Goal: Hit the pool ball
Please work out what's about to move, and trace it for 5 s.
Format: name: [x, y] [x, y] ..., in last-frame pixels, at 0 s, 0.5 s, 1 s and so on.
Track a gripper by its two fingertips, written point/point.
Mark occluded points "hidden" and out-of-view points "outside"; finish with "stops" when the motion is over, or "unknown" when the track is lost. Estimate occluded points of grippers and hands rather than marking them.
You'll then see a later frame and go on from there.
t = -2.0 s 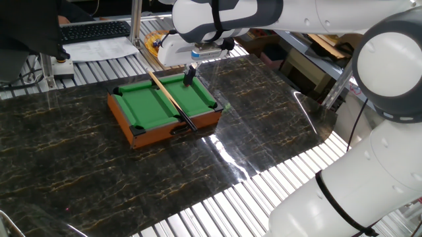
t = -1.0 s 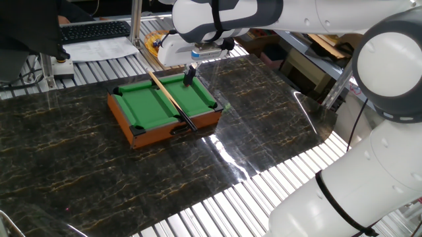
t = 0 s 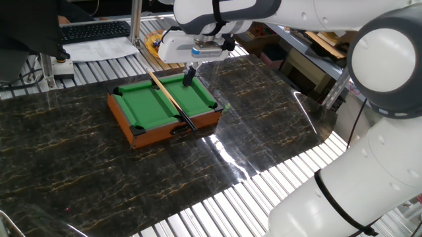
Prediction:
gripper: [186, 85]/[186, 85] [186, 86]/[186, 86] [186, 90]/[186, 90] [189, 97]/[189, 97] [190, 102]/[190, 102] [189, 108]/[189, 108] [190, 109]/[190, 109] [190, 112]/[190, 112] [190, 117]/[190, 117] stops

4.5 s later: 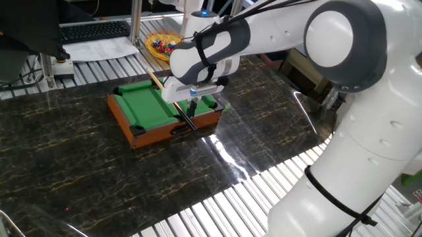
gripper: [190, 117]/[190, 117] [189, 117]/[189, 117] [185, 120]/[185, 120] [187, 118]/[187, 118] [188, 119]/[188, 119] [189, 120]/[189, 120] [189, 120]/[189, 120] [189, 120]/[189, 120] [192, 119]/[186, 121] [200, 120]/[178, 126] [199, 122]/[177, 128]

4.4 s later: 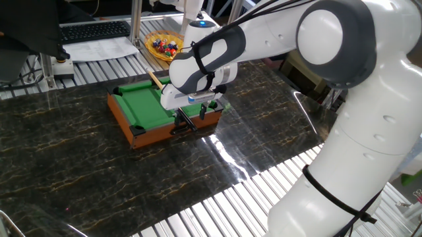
wooden pool cue with black handle: [172, 99] [172, 99] [172, 99] [172, 99] [172, 99] [171, 99] [173, 95] [176, 91] [180, 91] [180, 95] [181, 99]
gripper: [200, 120]/[178, 126] [199, 122]/[177, 128] [198, 124]/[177, 130] [198, 124]/[177, 130] [198, 124]/[177, 130] [198, 124]/[177, 130] [190, 125]/[186, 126] [192, 116]/[189, 117] [198, 117]/[194, 117] [197, 123]/[193, 123] [190, 131]/[185, 131]

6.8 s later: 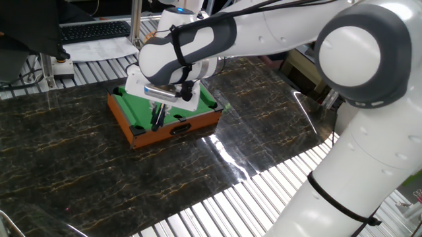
wooden pool cue with black handle: [167, 98] [169, 97] [169, 99] [170, 99] [171, 98] [171, 97] [172, 97] [173, 97] [174, 96] [175, 95] [176, 91]

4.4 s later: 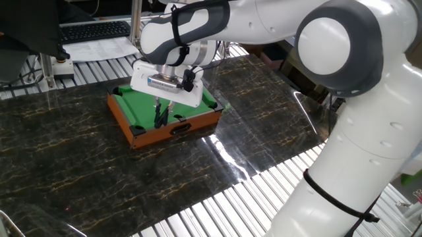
wooden pool cue with black handle: [175, 95] [175, 92] [176, 87] [174, 90] [172, 93] [167, 95] [162, 95] [160, 92] [160, 92] [162, 94] [162, 95]
gripper: [163, 125]/[158, 124] [163, 123]/[159, 122] [165, 115]/[161, 114] [164, 120]/[160, 119] [166, 122]/[161, 121] [168, 123]/[163, 123] [169, 123]/[165, 123] [174, 120]/[170, 121] [181, 119]/[178, 121] stops

